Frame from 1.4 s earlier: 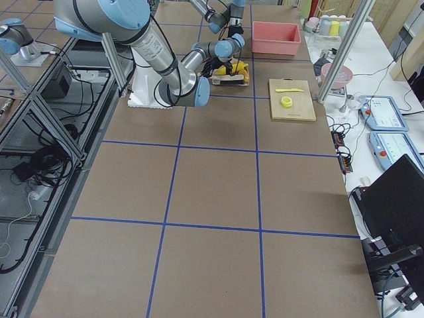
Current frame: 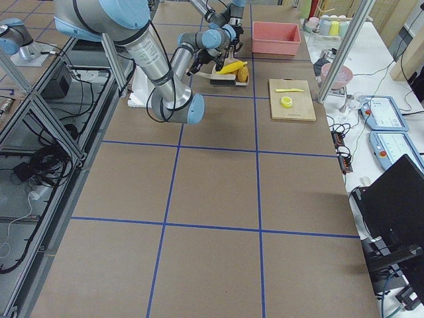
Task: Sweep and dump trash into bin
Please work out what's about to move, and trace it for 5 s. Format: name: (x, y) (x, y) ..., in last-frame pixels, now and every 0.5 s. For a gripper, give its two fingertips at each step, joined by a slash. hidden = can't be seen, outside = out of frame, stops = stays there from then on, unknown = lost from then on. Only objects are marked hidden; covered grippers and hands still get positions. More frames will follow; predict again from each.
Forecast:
beige hand brush with black bristles: (217, 78) (222, 102) (228, 125) (234, 149) (229, 167) (223, 184) (221, 185) (219, 186) stops
beige dustpan: (230, 70) (230, 70) (229, 70) (229, 70) (237, 58) (245, 47) (259, 32) (264, 23) (268, 15) (269, 11) (267, 15)
yellow toy corn cob: (231, 67) (231, 66) (230, 66) (229, 66) (236, 55) (244, 44) (255, 27) (260, 19) (264, 11) (266, 7) (268, 14)
brown toy potato: (242, 74) (242, 73) (242, 73) (242, 72) (250, 60) (259, 47) (271, 28) (274, 19) (277, 11) (277, 7) (276, 12)
tan toy ginger root: (231, 75) (230, 75) (230, 74) (229, 74) (237, 63) (246, 51) (260, 34) (265, 25) (270, 18) (272, 14) (271, 19)
robot's left gripper: (233, 60)/(228, 60) (233, 60)/(228, 60) (233, 60)/(228, 60) (232, 59)/(227, 58) (234, 52)/(229, 52) (243, 39)/(238, 39) (251, 24)/(247, 24) (254, 8)/(251, 9) stops
robot's right gripper: (188, 73)/(188, 76) (201, 93)/(200, 96) (206, 119)/(206, 122) (201, 146)/(200, 151) (194, 166)/(194, 171) (189, 177)/(189, 183) (188, 179)/(187, 184) (185, 181)/(185, 186) (184, 182)/(183, 187) (185, 175)/(184, 191) (185, 169)/(183, 186)

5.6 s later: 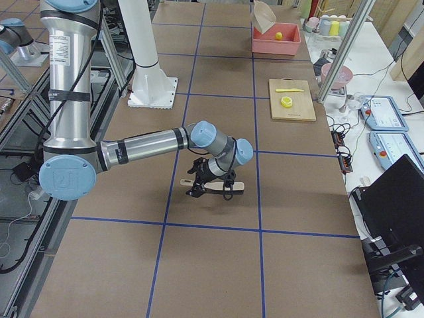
beige dustpan: (263, 16) (264, 15) (265, 14) (266, 13) (263, 9) (260, 6) (252, 13) (244, 25) (241, 39) (239, 49) (236, 56)
robot's left gripper: (252, 5)/(251, 6) (252, 4)/(250, 5) (254, 4)/(252, 4) (257, 1)/(253, 2) outside outside (245, 4)/(240, 3) (243, 16)/(238, 15) (241, 29)/(236, 28) (240, 43)/(235, 42) (240, 49)/(235, 48)
robot's right gripper: (188, 174)/(187, 193) (195, 191)/(194, 212) (203, 219)/(202, 244) (215, 231)/(212, 257) (226, 235)/(220, 260) (229, 234)/(221, 259) (231, 228)/(223, 253) (232, 224)/(224, 249) (234, 221)/(226, 245) stops

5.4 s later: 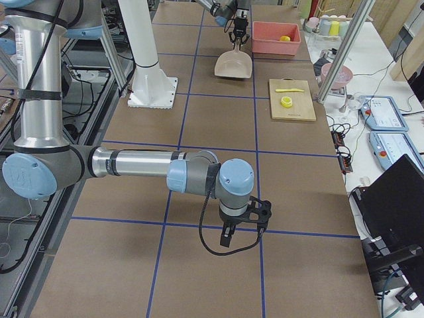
robot's left gripper: (239, 53)/(234, 52) (238, 55)/(233, 54) (238, 56)/(233, 55) (242, 54)/(229, 52) (242, 50)/(229, 48) (255, 30)/(242, 30) (260, 11)/(253, 14) (254, 5)/(252, 9) (246, 2)/(245, 7) (240, 3)/(240, 8) (240, 2)/(239, 6)

